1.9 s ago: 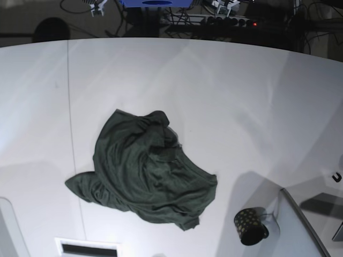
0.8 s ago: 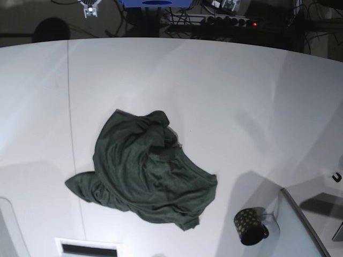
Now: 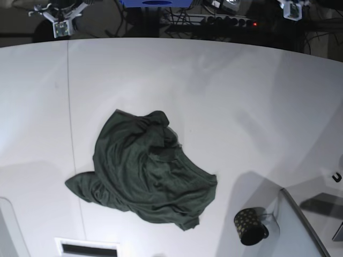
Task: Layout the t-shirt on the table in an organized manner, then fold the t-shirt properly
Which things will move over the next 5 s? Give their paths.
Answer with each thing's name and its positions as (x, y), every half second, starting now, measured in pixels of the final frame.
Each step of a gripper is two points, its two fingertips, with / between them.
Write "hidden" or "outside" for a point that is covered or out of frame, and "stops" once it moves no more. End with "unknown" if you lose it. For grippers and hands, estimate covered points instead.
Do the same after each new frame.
dark green t-shirt: (148, 173) (148, 173) (148, 173) (148, 173) (148, 172) (146, 162) (145, 155) (144, 155) (144, 154) (147, 151) (161, 139)
robot's left gripper: (271, 27)/(270, 27) (298, 70)/(298, 70) (322, 91)/(315, 93) (323, 93)/(315, 95) (323, 92)/(315, 94) (300, 107)/(292, 108) (223, 155)/(223, 155) (225, 146)/(225, 145) (197, 168)/(197, 168) (206, 147)/(205, 147) (253, 121)/(253, 121)
robot's right gripper: (81, 33)/(81, 33) (144, 121)/(142, 122) (181, 151)/(159, 165) (164, 153)/(161, 154) (155, 132)/(154, 133) (123, 90)/(122, 91) (117, 70)/(116, 71) (113, 97)/(93, 104) (103, 110)/(83, 116) (86, 109)/(67, 112) (99, 120)/(81, 122)

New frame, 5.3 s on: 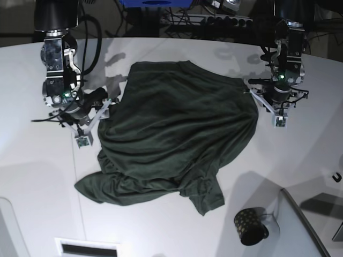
robot's left gripper: (268, 110)/(268, 110) (241, 109)/(241, 109) (258, 102)/(257, 102) (252, 91)/(252, 91) (243, 101)/(243, 101) (262, 87)/(262, 87) (264, 75)/(246, 78) (247, 77)/(228, 79) (231, 85)/(213, 86) (229, 86)/(212, 88) (222, 84)/(216, 85)
robot's right gripper: (109, 121)/(91, 124) (120, 114)/(102, 118) (137, 111)/(122, 116) (102, 134)/(101, 134) (94, 160)/(90, 161) (94, 118)/(72, 120) (111, 97)/(92, 99) (120, 94)/(101, 97) (124, 103)/(107, 103) (105, 106)/(88, 104) (126, 100)/(110, 101)

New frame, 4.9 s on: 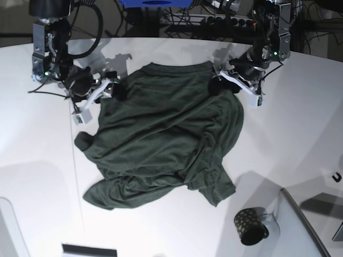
dark green t-shirt: (165, 133) (164, 135) (162, 141) (158, 151) (156, 172) (168, 185) (169, 183) (173, 181) (176, 179) (176, 179) (178, 177)
robot's left gripper: (227, 86)/(212, 88) (220, 86)/(219, 86) (226, 102)/(225, 102) (249, 143)/(248, 143) (223, 256)/(223, 256) outside (219, 240)/(219, 240) (257, 169)/(256, 168) (256, 147)/(255, 146) (258, 147)/(257, 146) (275, 146)/(274, 146)
robot's right gripper: (127, 100)/(109, 102) (116, 109)/(115, 109) (112, 107)/(111, 107) (95, 135)/(95, 135) (48, 256)/(47, 256) outside (122, 173)/(118, 176) (173, 130)/(158, 139) (181, 123)/(166, 129) (182, 133)/(165, 139) (187, 135)/(166, 142)

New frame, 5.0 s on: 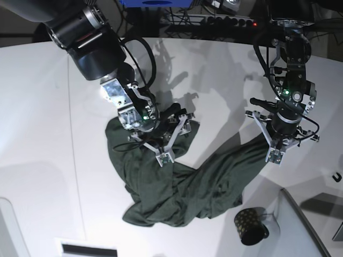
dark green t-shirt: (178, 177) (181, 171) (181, 159) (174, 151) (171, 149) (171, 148) (172, 147) (172, 146) (172, 146) (172, 148) (171, 154)
robot's left gripper: (275, 146)/(274, 146) (276, 127)/(275, 127) (278, 94)/(278, 94) (280, 92)/(280, 92) (279, 89)/(278, 88) (275, 84)/(274, 84) (273, 77)/(272, 77) (272, 76)/(272, 76) (272, 76)/(272, 76) (273, 84)/(272, 83) (300, 160)/(299, 160)
robot's right gripper: (187, 135)/(166, 142) (151, 103)/(150, 104) (62, 94)/(61, 94) (13, 108)/(11, 107) (105, 101)/(84, 106) (170, 104)/(152, 105) (182, 121)/(173, 124) (185, 117)/(163, 135) (186, 124)/(166, 141) (154, 108)/(152, 109) (137, 146)/(135, 148)

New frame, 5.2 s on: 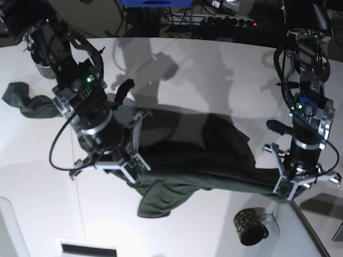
dark green t-shirt: (170, 157) (165, 178) (160, 199) (162, 215) (167, 195) (161, 155) (160, 141) (162, 138) (164, 135) (163, 132) (151, 133)
robot's left gripper: (294, 195)/(293, 195) (268, 221)/(267, 220) outside outside (278, 221)/(277, 221) (223, 99)/(223, 98) (232, 85)/(232, 85) (229, 68)/(224, 58) (246, 92)/(237, 84) (294, 129)/(294, 129) (306, 117)/(306, 117)
robot's right gripper: (139, 170)/(137, 171) (90, 193)/(88, 195) outside outside (82, 197)/(81, 199) (66, 103)/(65, 104) (63, 98)/(53, 105) (55, 108)/(42, 116) (105, 96)/(91, 104) (119, 86)/(118, 87) (48, 101)/(47, 101)

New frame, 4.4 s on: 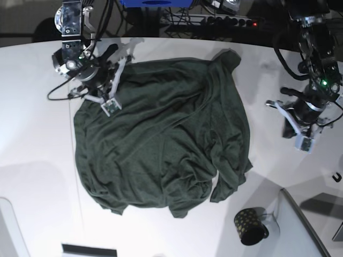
dark green t-shirt: (166, 132) (154, 133) (142, 134) (141, 134) (141, 134) (143, 134) (145, 132) (140, 125) (139, 122) stops
robot's left gripper: (287, 134)/(287, 134) (307, 120)/(307, 120) (292, 112)/(292, 111) (257, 158)/(256, 158) (185, 169)/(184, 168) (198, 156)/(197, 156) (226, 121)/(225, 121) (226, 133)/(226, 133) (220, 140)/(220, 140) (240, 140)/(240, 140) (250, 140)/(250, 140)
robot's right gripper: (123, 91)/(122, 92) (60, 94)/(58, 94) (23, 141)/(22, 141) (59, 134)/(58, 135) (99, 105)/(98, 106) (112, 88)/(111, 89) (64, 107)/(63, 108) (31, 125)/(30, 125) (67, 105)/(66, 105) (52, 103)/(51, 103) (64, 95)/(63, 96)

